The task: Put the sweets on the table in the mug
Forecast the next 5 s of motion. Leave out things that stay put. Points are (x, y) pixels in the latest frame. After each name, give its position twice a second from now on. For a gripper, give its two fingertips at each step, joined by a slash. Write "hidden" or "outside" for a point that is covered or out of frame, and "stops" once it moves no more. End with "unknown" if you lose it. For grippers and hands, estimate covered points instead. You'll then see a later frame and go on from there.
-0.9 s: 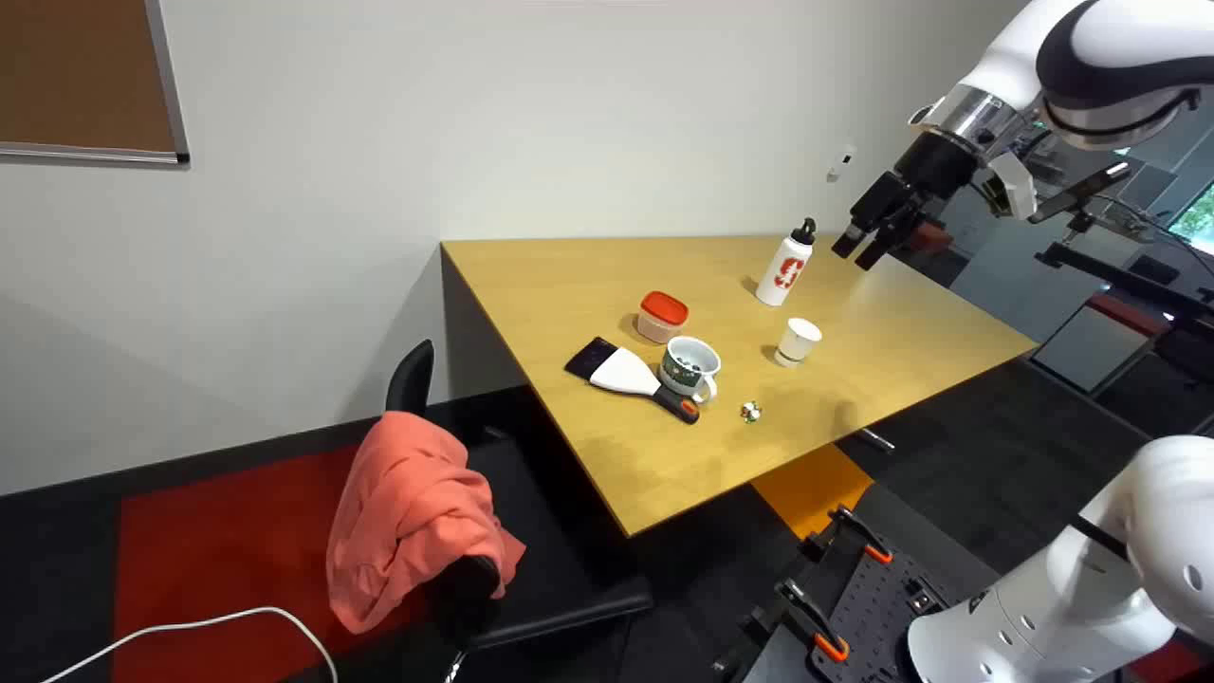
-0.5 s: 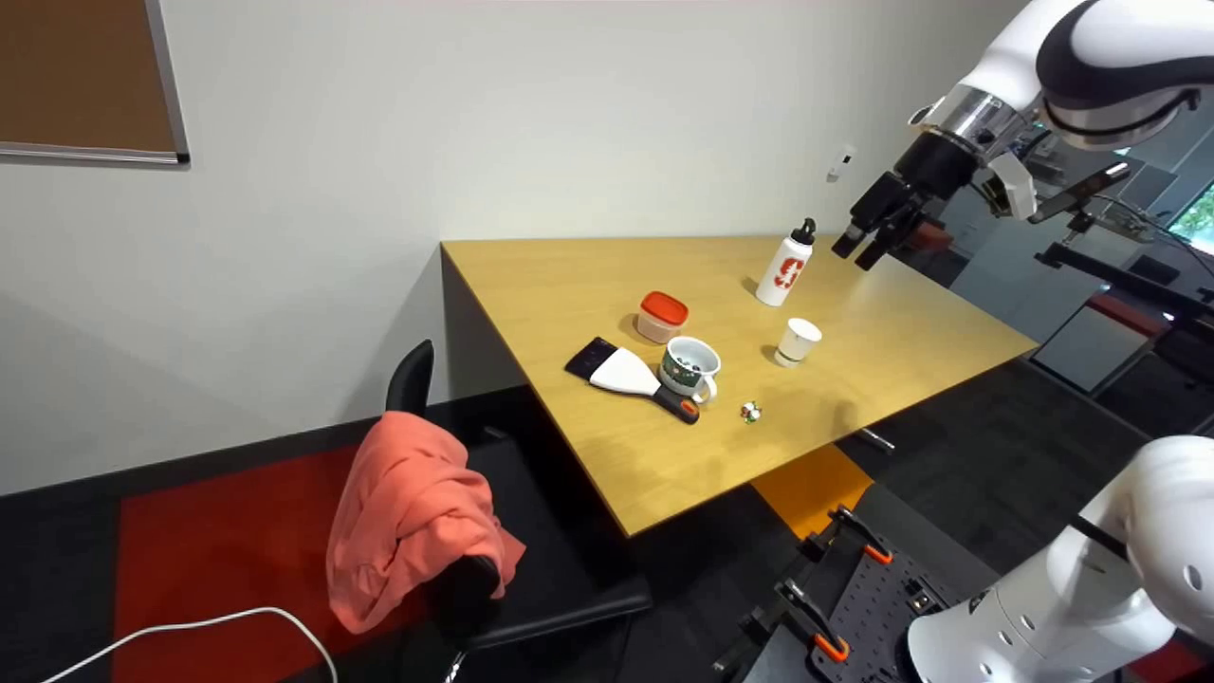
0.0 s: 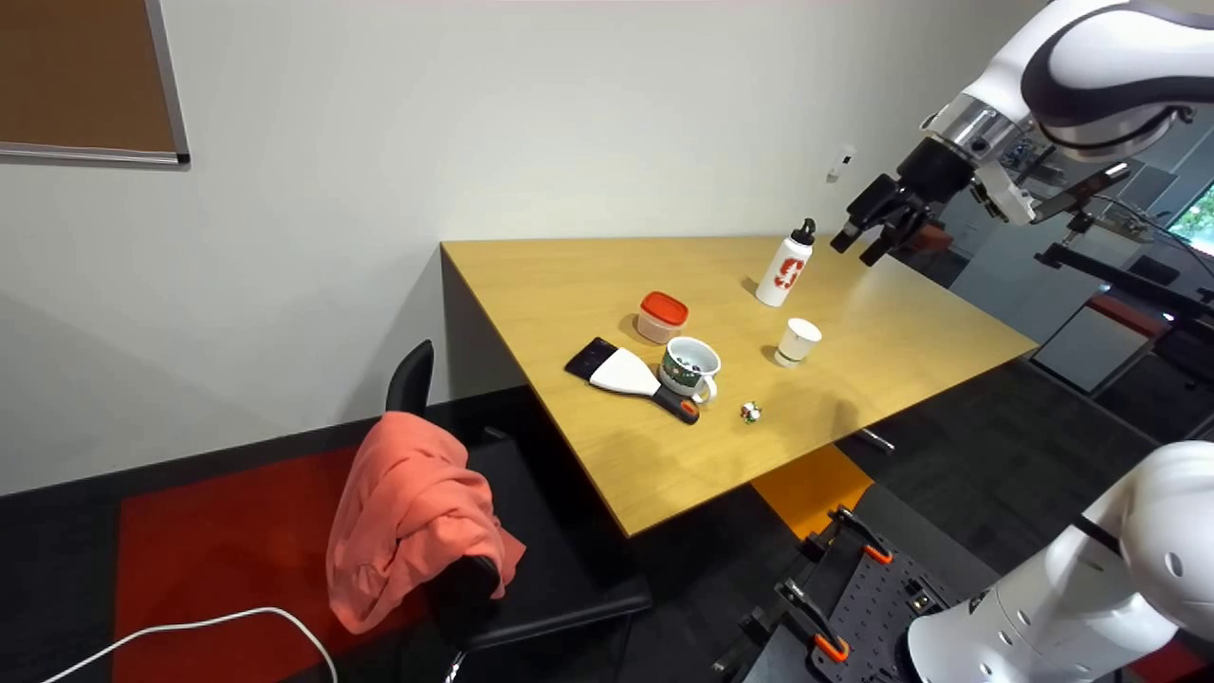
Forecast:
gripper: (862, 261)/(836, 249) (841, 307)/(805, 294) (820, 356)/(781, 341) (826, 372)/(787, 357) (824, 379)/(784, 364) (808, 398)/(770, 381) (793, 412)/(758, 391) (783, 419)/(750, 396) (781, 419)/(750, 394) (777, 421)/(746, 396) (761, 415)/(747, 404)

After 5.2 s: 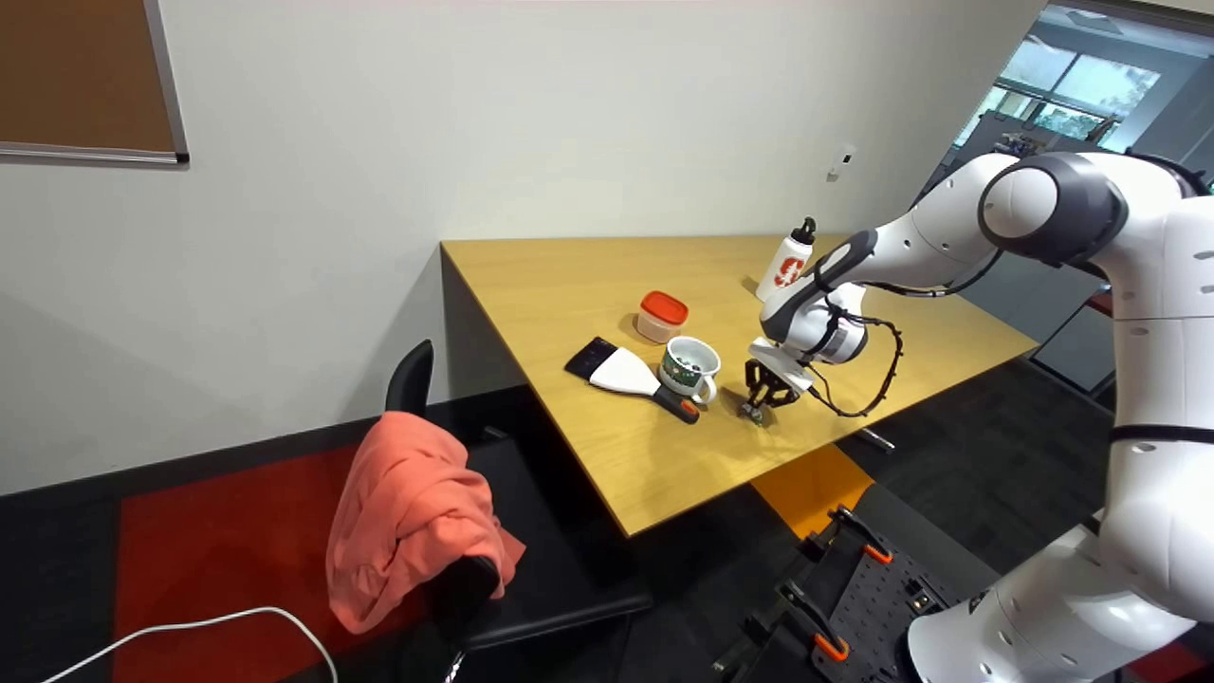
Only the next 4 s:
wrapped sweets: (753, 412) (757, 397) (762, 381) (745, 342) (725, 328) (709, 334) (687, 357) stops
gripper: (756, 411)/(751, 406) (754, 408)/(753, 407) (765, 381)/(764, 380) (751, 334)/(750, 333) (730, 322)/(730, 322) (716, 328)/(715, 328) (710, 335)/(705, 330) (721, 344)/(699, 323) (742, 351)/(711, 323)

